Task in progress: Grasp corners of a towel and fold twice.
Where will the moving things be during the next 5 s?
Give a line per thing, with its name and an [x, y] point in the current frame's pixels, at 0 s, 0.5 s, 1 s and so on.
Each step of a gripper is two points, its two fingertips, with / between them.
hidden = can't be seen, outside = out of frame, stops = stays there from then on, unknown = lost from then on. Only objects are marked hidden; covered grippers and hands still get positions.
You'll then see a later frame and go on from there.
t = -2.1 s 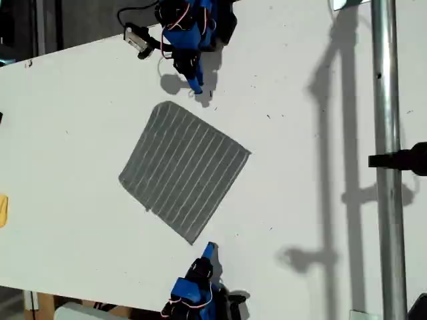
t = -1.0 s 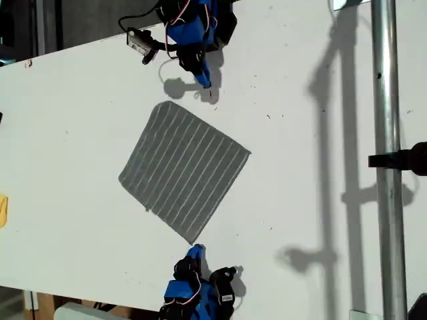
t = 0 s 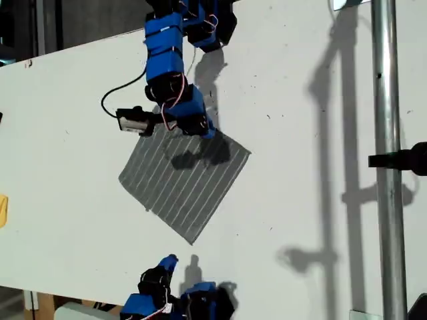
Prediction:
gray striped towel: [183, 170] [183, 170] [183, 170] [182, 170] [181, 170] [181, 170] [181, 170] [180, 170] [179, 172] [181, 173] [196, 173]
robot's left gripper: [174, 255]/[174, 255] [168, 250]/[168, 250] [165, 251]/[165, 251] [164, 251]/[164, 251] [166, 250]/[166, 250] [169, 246]/[174, 228] [181, 239]/[186, 222] [189, 238]/[193, 221] [190, 233]/[190, 231] [191, 232]/[191, 231] [226, 232]/[226, 231]
robot's right gripper: [210, 137]/[210, 137] [217, 149]/[216, 148] [224, 148]/[216, 124] [233, 146]/[227, 133] [232, 149]/[232, 149] [232, 150]/[232, 150] [232, 151]/[232, 150] [233, 151]/[233, 150] [233, 149]/[232, 149] [231, 146]/[231, 145] [258, 119]/[257, 119]

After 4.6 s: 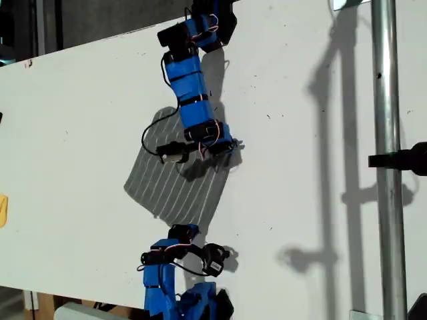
gray striped towel: [181, 173] [200, 173] [218, 174] [226, 175] [227, 177] [227, 177] [227, 178] [225, 175] [222, 168] [221, 164] [219, 162]
robot's left gripper: [196, 231]/[196, 231] [234, 234]/[234, 233] [224, 230]/[224, 230] [211, 225]/[212, 225] [224, 229]/[224, 229] [224, 230]/[224, 229] [223, 227]/[224, 227] [225, 227]/[225, 226] [225, 227]/[225, 226] [226, 224]/[226, 223] [230, 217]/[230, 217]
robot's right gripper: [233, 140]/[233, 139] [264, 114]/[264, 114] [245, 105]/[245, 105] [237, 112]/[237, 111] [248, 137]/[246, 129] [268, 152]/[260, 134] [281, 161]/[274, 145] [279, 169]/[273, 153] [272, 130]/[264, 110] [268, 124]/[262, 107] [273, 133]/[273, 133]

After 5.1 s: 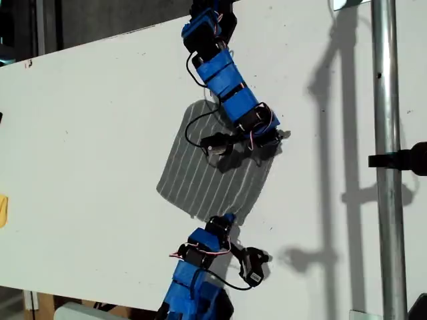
gray striped towel: [218, 162] [217, 165] [217, 169] [215, 172] [199, 170] stops
robot's left gripper: [232, 215]/[232, 214] [252, 225]/[252, 225] [242, 223]/[243, 222] [207, 213]/[207, 213] [172, 206]/[172, 205] [173, 208]/[173, 208] [188, 209]/[188, 208] [191, 224]/[195, 209] [186, 243]/[185, 229] [204, 244]/[204, 243] [204, 244]/[204, 244]
robot's right gripper: [273, 134]/[273, 134] [293, 160]/[292, 160] [283, 145]/[283, 145] [239, 134]/[239, 134] [186, 129]/[186, 128] [196, 126]/[196, 125] [211, 124]/[211, 123] [208, 113]/[205, 99] [203, 78]/[206, 59] [216, 69]/[222, 49] [211, 97]/[217, 70]

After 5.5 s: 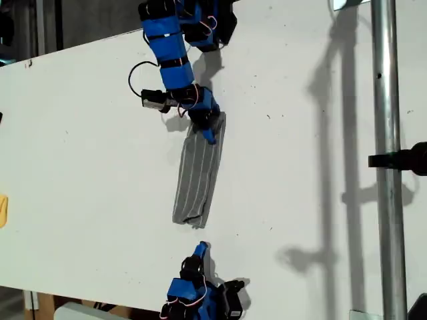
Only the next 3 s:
gray striped towel: [199, 169] [204, 135] [207, 119] [206, 130] [206, 134] stops
robot's right gripper: [211, 118]/[216, 96] [199, 111]/[199, 110] [200, 103]/[200, 102] [203, 141]/[201, 124] [158, 135]/[159, 127] [197, 86]/[197, 85] [202, 86]/[203, 81]

